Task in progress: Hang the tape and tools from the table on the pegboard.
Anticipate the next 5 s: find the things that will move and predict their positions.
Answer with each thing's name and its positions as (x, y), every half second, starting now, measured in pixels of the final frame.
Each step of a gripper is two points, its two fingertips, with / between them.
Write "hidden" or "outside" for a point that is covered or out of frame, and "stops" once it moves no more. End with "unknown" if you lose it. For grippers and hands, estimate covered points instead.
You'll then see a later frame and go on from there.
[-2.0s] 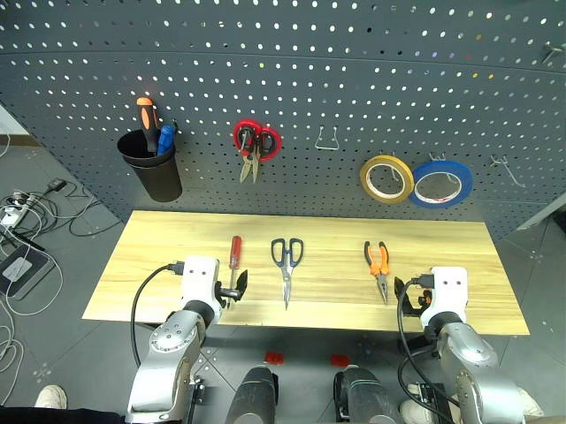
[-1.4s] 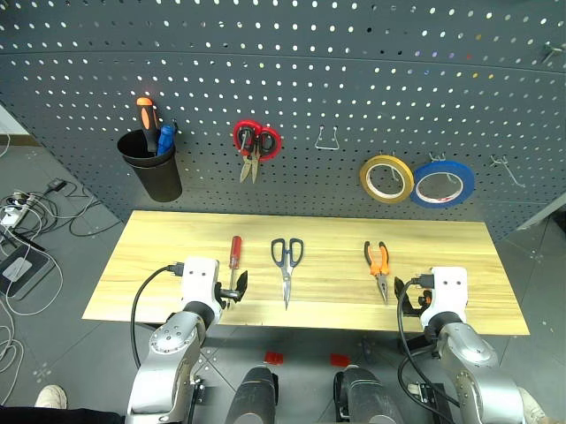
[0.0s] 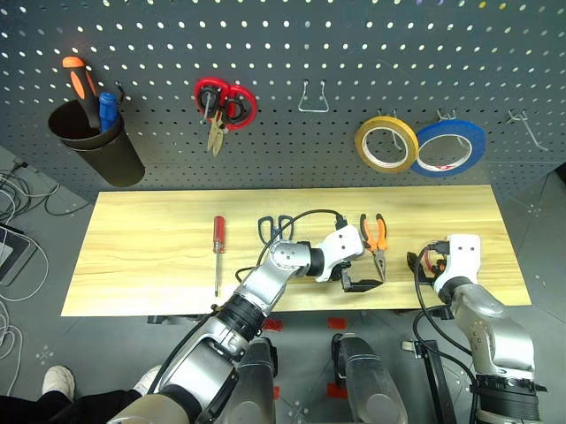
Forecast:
red tape roll: (448, 258) (451, 254) (451, 252) (450, 242) (491, 203) (514, 172) (514, 170) (509, 166) (505, 161) (505, 163) (501, 165)
blue-handled scissors: (277, 246) (277, 243) (276, 242) (277, 243) (279, 254) stops
red-handled screwdriver: (218, 250) (218, 246) (217, 246) (219, 248) (223, 257) (223, 260) stops
left gripper: (361, 245)/(384, 283) (369, 233)/(394, 270) (371, 229)/(396, 266) (365, 222)/(386, 260) (383, 198)/(412, 232) (404, 183)/(435, 218) (413, 176)/(441, 211) (415, 173)/(442, 208) (416, 172)/(442, 207) (409, 175)/(437, 210) (362, 204)/(388, 235)
right gripper: (408, 253)/(456, 250) (420, 249)/(460, 248) (431, 251)/(450, 250) (433, 245)/(443, 243) (460, 203)/(468, 202) (480, 169)/(488, 168) (481, 165)/(490, 164) (463, 165)/(510, 166) (458, 166)/(513, 166) (467, 177)/(521, 179) (441, 206)/(489, 203)

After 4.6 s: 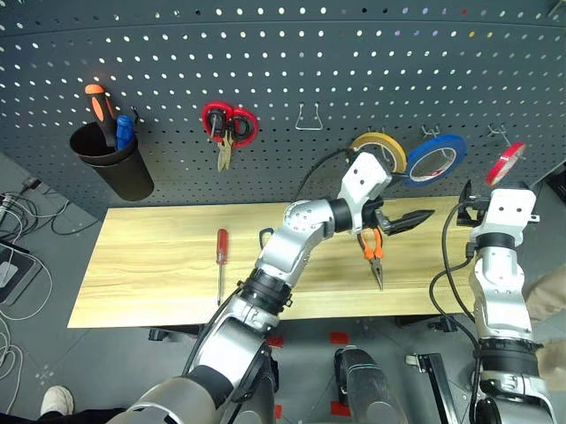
red tape roll: (505, 164) (500, 166) (505, 168) (511, 162) (523, 154) (531, 151) (539, 152) (534, 162) (529, 178) (524, 188) (521, 186)
orange-handled pliers: (374, 253) (374, 254) (375, 254) (378, 249) (380, 242) (382, 239) (384, 238) (370, 197) (357, 125) (344, 68) (358, 57)
blue-handled scissors: (277, 257) (278, 258) (280, 258) (280, 251) (279, 245) (280, 242) (281, 241) (285, 245) (290, 254) (293, 259) (293, 259)
red-handled screwdriver: (221, 261) (223, 262) (225, 261) (224, 255) (221, 248) (221, 245) (222, 244) (227, 247) (234, 253) (239, 256) hidden
left gripper: (408, 176)/(435, 210) (351, 210)/(376, 241) (298, 256)/(324, 284) (293, 254)/(318, 281) (296, 250)/(321, 276) (298, 246)/(324, 272) (301, 239)/(327, 265) (294, 222)/(326, 244) (283, 181)/(322, 199) (270, 142)/(318, 155) (272, 134)/(322, 144)
right gripper: (470, 179)/(524, 182) (434, 212)/(480, 208) (374, 259)/(419, 250) (365, 251)/(406, 244) (363, 235)/(401, 233) (366, 231)/(397, 229) (370, 231)/(396, 229) (353, 189)/(385, 186) (335, 113)/(376, 110) (319, 55)/(364, 49) (335, 38)/(382, 34)

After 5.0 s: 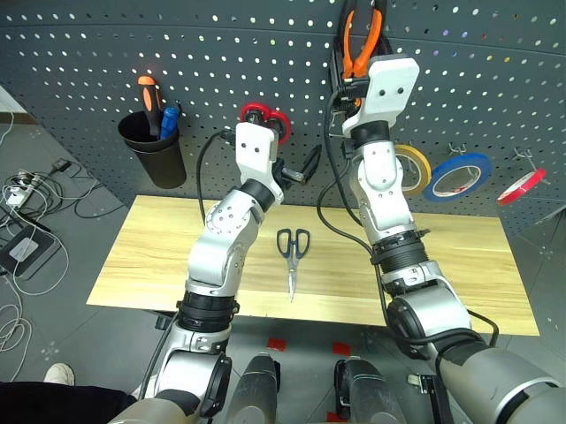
red tape roll: (521, 186) (522, 186) (523, 187) (525, 184) (527, 179) (529, 175) (537, 161) (538, 157) (540, 157) (542, 158) (540, 164)
orange-handled pliers: (358, 57) (356, 95) (352, 119) (348, 112) (347, 104) (346, 95) (341, 77) (340, 72) (341, 69) (342, 68) (344, 76)
blue-handled scissors: (293, 259) (293, 259) (293, 259) (292, 257) (290, 254) (289, 252) (284, 244) (283, 242) (281, 239) (277, 235) (276, 222)
red-handled screwdriver: hidden hidden hidden hidden hidden (233, 250) (226, 244) stops
left gripper: (272, 134)/(322, 144) (273, 136)/(323, 146) (278, 132)/(329, 143) (272, 165)/(320, 175) (263, 206)/(308, 214) (254, 246)/(296, 254) (263, 250)/(308, 259) (270, 252)/(297, 257) (275, 252)/(284, 254) (269, 249)/(276, 251) (265, 239)/(271, 241)
right gripper: (335, 38)/(382, 34) (336, 76)/(378, 72) (336, 84)/(386, 79) (333, 141)/(374, 126) (327, 206)/(356, 178) (321, 271)/(338, 230) (325, 274)/(341, 234) (322, 272)/(338, 232) (322, 267)/(340, 227) (324, 261)/(344, 222) (329, 244)/(354, 208)

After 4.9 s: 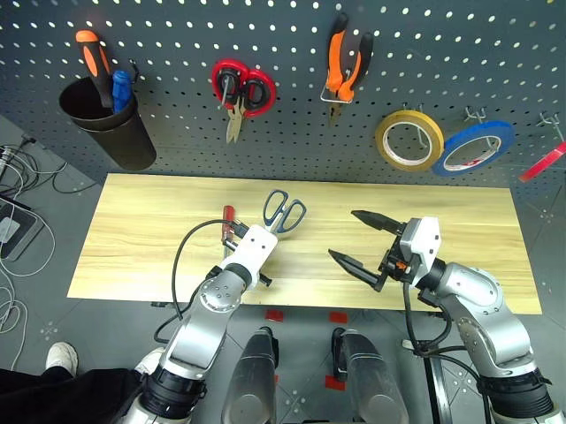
red tape roll: (544, 161) (526, 179) (512, 193) (504, 198) (503, 199) (502, 199) (503, 194) (519, 180) (537, 165) (545, 160) (547, 160)
orange-handled pliers: (345, 70) (342, 101) (340, 124) (338, 133) (338, 135) (338, 135) (337, 131) (342, 107) (346, 79) (349, 66) (350, 62)
blue-handled scissors: (277, 226) (273, 205) (261, 185) (253, 174) (254, 175) (262, 164) (262, 160) (254, 138) (246, 116) (246, 106) (245, 102)
red-handled screwdriver: (226, 241) (233, 255) (237, 265) (239, 270) (239, 271) (239, 271) (237, 268) (233, 256) (228, 243) (223, 237) (221, 229)
left gripper: (266, 243)/(272, 245) (260, 224)/(267, 226) (249, 208)/(256, 211) (242, 201)/(249, 202) (245, 201)/(252, 202) (232, 198)/(262, 209) (204, 225)/(250, 230) (187, 228)/(235, 229) (191, 229)/(235, 229) (211, 230)/(228, 231) (218, 226)/(226, 228)
right gripper: (328, 249)/(351, 212) (334, 224)/(364, 191) (336, 210)/(371, 177) (335, 206)/(369, 172) (333, 205)/(368, 171) (332, 206)/(367, 173) (327, 232)/(357, 197) (310, 240)/(336, 205) (299, 257)/(320, 219) (299, 260)/(320, 222) (304, 254)/(326, 219)

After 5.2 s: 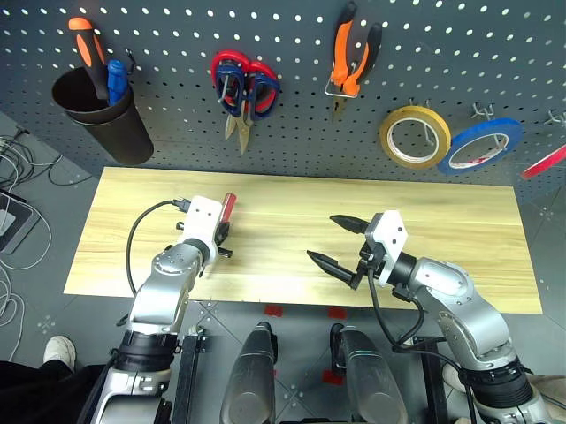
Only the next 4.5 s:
red tape roll: (548, 160) (539, 174) (528, 188) (526, 189) (524, 191) (523, 192) (522, 192) (522, 193) (518, 195) (516, 196)
orange-handled pliers: (350, 62) (352, 85) (353, 108) (352, 111) (351, 114) (351, 116) (351, 117) (351, 118) (348, 123) (348, 127)
blue-handled scissors: (245, 102) (254, 120) (263, 138) (264, 140) (266, 142) (267, 143) (268, 144) (269, 146) (269, 150) (271, 154)
red-handled screwdriver: (220, 225) (210, 168) (192, 110) (169, 85) (146, 61) (143, 65) (158, 105) (169, 129) (173, 135) (178, 140)
left gripper: (218, 224)/(226, 226) (206, 168)/(217, 170) (186, 112)/(199, 115) (163, 91)/(176, 92) (140, 69)/(153, 69) (125, 58)/(149, 58) (111, 58)/(162, 56) (110, 69)/(181, 65) (167, 151)/(226, 151) (205, 235)/(257, 238)
right gripper: (306, 251)/(329, 217) (310, 218)/(338, 188) (311, 191)/(343, 163) (311, 190)/(344, 163) (312, 188)/(345, 163) (313, 188)/(346, 164) (313, 188)/(346, 165) (318, 194)/(352, 171) (339, 217)/(375, 201) (362, 246)/(400, 238)

